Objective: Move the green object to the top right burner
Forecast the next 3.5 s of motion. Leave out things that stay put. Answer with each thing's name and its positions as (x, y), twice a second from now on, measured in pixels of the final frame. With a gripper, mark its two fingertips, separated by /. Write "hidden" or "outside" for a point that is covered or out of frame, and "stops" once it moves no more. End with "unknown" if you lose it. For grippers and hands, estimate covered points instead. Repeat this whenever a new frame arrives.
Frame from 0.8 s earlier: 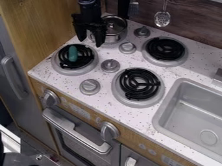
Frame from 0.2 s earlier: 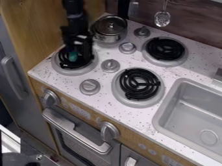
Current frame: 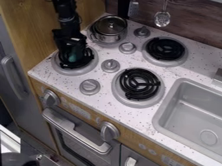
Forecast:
green toy cucumber: (73, 54) (71, 54) (79, 54) (110, 52) (137, 51) (156, 53) (161, 49) (164, 49)
black robot gripper: (65, 59)/(81, 63) (64, 57)/(77, 62) (74, 53)/(85, 60) (105, 50)/(115, 57) (132, 50)/(141, 57) (152, 50)/(160, 58) (157, 46)/(167, 54) (158, 46)/(169, 55)

